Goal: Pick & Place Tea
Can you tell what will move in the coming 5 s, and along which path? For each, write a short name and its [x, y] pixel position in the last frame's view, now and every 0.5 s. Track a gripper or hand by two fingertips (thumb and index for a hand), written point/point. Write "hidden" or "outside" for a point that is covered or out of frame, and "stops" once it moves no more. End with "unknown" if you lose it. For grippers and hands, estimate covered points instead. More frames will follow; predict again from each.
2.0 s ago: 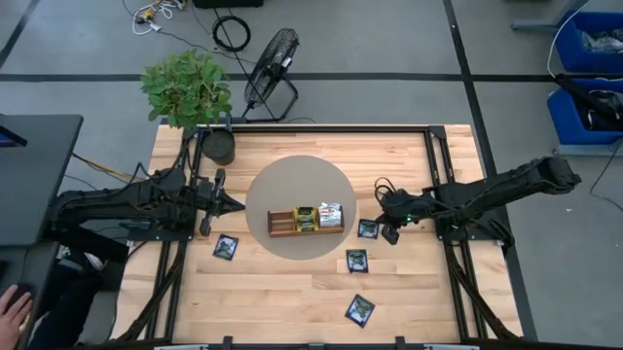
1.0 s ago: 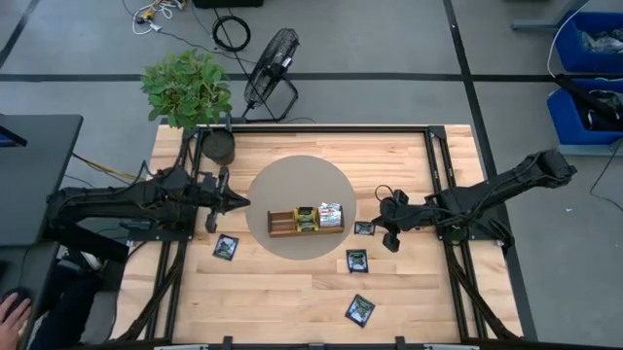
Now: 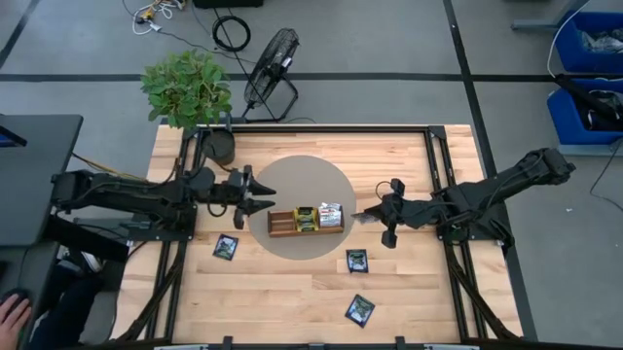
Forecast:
dark tea packet: [364, 218] [361, 215] [361, 215] [360, 215] [365, 218] [370, 220] [372, 221] [365, 210] [359, 199] [354, 194] [348, 194]
robot's left gripper: [276, 193]/[275, 203] [287, 193]/[286, 203] [282, 199]/[280, 210] [278, 201]/[276, 212] [278, 202]/[276, 213] [278, 203]/[275, 214] [278, 204]/[275, 214] [282, 203]/[280, 213] [298, 198]/[299, 209] [327, 191]/[329, 203] [337, 188]/[339, 199]
robot's right gripper: [365, 212]/[365, 212] [363, 211]/[363, 211] [362, 212]/[365, 199] [359, 208]/[362, 196] [366, 215]/[369, 203] [371, 215]/[372, 214] [377, 216]/[377, 216] [367, 205]/[367, 205] [362, 191]/[362, 191] [358, 187]/[358, 187] [354, 186]/[354, 186]

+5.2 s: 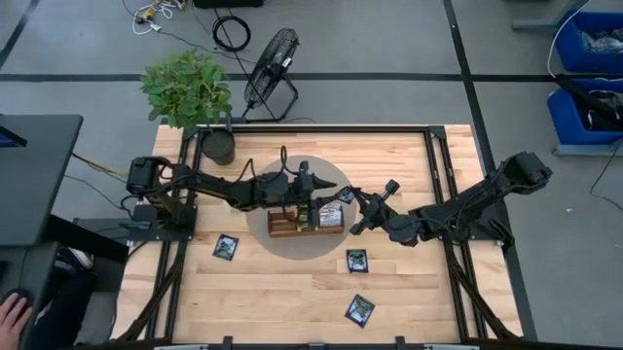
dark tea packet: [346, 194] [343, 193] [335, 204] [306, 212] [282, 218] stops
robot's left gripper: [336, 185]/[339, 196] [337, 191]/[337, 192] [328, 203]/[328, 203] [305, 213]/[305, 213] [275, 216]/[275, 216] [272, 209]/[272, 209] [274, 214]/[274, 214] [273, 211]/[273, 211] [276, 211]/[276, 212] [276, 207]/[277, 216] [279, 196]/[279, 207]
robot's right gripper: [352, 189]/[352, 189] [349, 189]/[349, 189] [347, 201]/[351, 193] [359, 202]/[365, 189] [363, 202]/[369, 190] stops

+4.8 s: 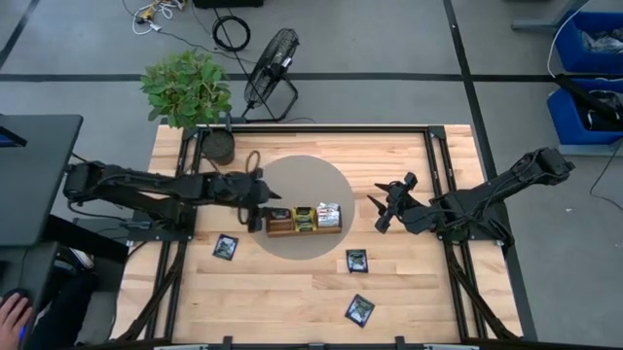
robot's left gripper: [282, 199]/[282, 210] [279, 207]/[277, 218] [259, 207]/[256, 219] [251, 213]/[247, 224] [250, 213]/[247, 224] [250, 213]/[247, 224] [250, 214]/[247, 225] [250, 214]/[247, 225] [250, 214]/[247, 225] [250, 214]/[247, 225] [251, 206]/[250, 217]
robot's right gripper: [367, 196]/[375, 184] [363, 216]/[367, 204] [370, 224]/[373, 209] [384, 227]/[383, 214] [382, 235]/[383, 224] [372, 245]/[374, 234] [361, 257]/[363, 245] [363, 256]/[365, 245] [363, 250]/[363, 249] [362, 250]/[362, 250] [354, 241]/[354, 241]

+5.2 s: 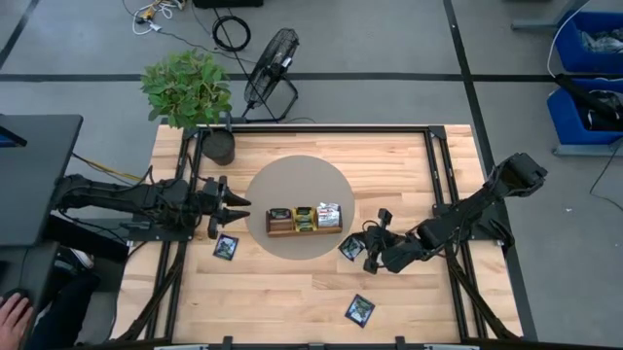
dark tea packet: [352, 248] [346, 232] [340, 220] [335, 209] [334, 210] [332, 208] [329, 210] [326, 211] [303, 217] [288, 224] [278, 218]
robot's left gripper: [252, 204]/[250, 213] [261, 202]/[260, 210] [277, 198]/[278, 207] [303, 199]/[305, 208] [318, 200]/[320, 209] [319, 202]/[321, 211] [319, 201]/[321, 207] [317, 211]/[317, 211] [297, 217]/[297, 217] [283, 222]/[283, 222] [267, 217]/[267, 217]
robot's right gripper: [352, 235]/[352, 235] [348, 220]/[348, 220] [343, 209]/[343, 209] [340, 198]/[340, 198] [338, 198]/[338, 198] [337, 195]/[337, 195] [332, 198]/[332, 198] [328, 211]/[329, 205] [339, 219]/[342, 203] [355, 217]/[358, 203] [359, 215]/[362, 201]

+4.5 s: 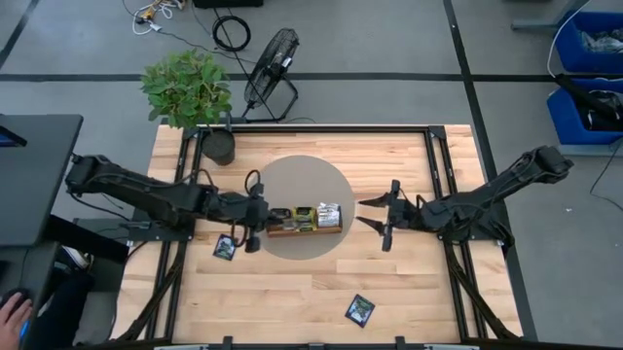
dark tea packet: [288, 224] [278, 218] stops
robot's left gripper: [283, 222]/[283, 222] [267, 217]/[267, 217] [271, 213]/[271, 214] [272, 213]/[272, 213] [276, 213]/[276, 213] [275, 206]/[276, 212] [275, 201]/[275, 211] [265, 215]/[263, 225] [256, 218]/[254, 227] stops
robot's right gripper: [355, 217]/[358, 203] [359, 215]/[362, 201] [359, 210]/[363, 197] [359, 209]/[363, 196] [359, 209]/[364, 196] [360, 210]/[364, 196] [360, 215]/[363, 201] [367, 241]/[366, 225] [378, 248]/[376, 237] [367, 277]/[365, 268] [360, 305]/[359, 290]

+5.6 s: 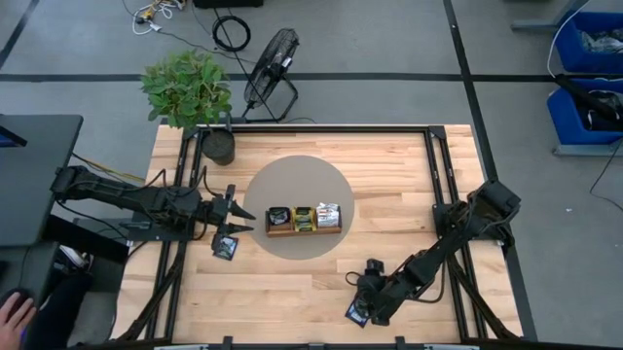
dark tea packet: [360, 310] [360, 310] [358, 312] [359, 294] [358, 294] [358, 297] [358, 292] [358, 283] [344, 267] [326, 249] [316, 247]
human hand: [1, 309]/[19, 293] [1, 309]/[17, 294] [0, 313]/[3, 295] [0, 311]/[4, 294] [0, 310]/[9, 294] [0, 310]/[13, 294] [0, 310]/[16, 294] [1, 309]/[20, 294] stops
robot's left gripper: [256, 219]/[254, 229] [256, 219]/[254, 229] [256, 219]/[254, 229] [256, 219]/[254, 228] [256, 219]/[254, 229] [256, 219]/[254, 229] [256, 218]/[254, 228] [257, 213]/[256, 223] [267, 220]/[266, 227] [278, 224]/[277, 230] [291, 235]/[288, 242]
robot's right gripper: [359, 307]/[358, 286] [359, 299]/[358, 288] [364, 298]/[362, 283] [360, 277]/[359, 261] [364, 296]/[363, 276] [363, 295]/[363, 276] [365, 291]/[364, 286] [361, 278]/[360, 277] [347, 262]/[347, 261] [328, 243]/[328, 243] [312, 240]/[312, 239]

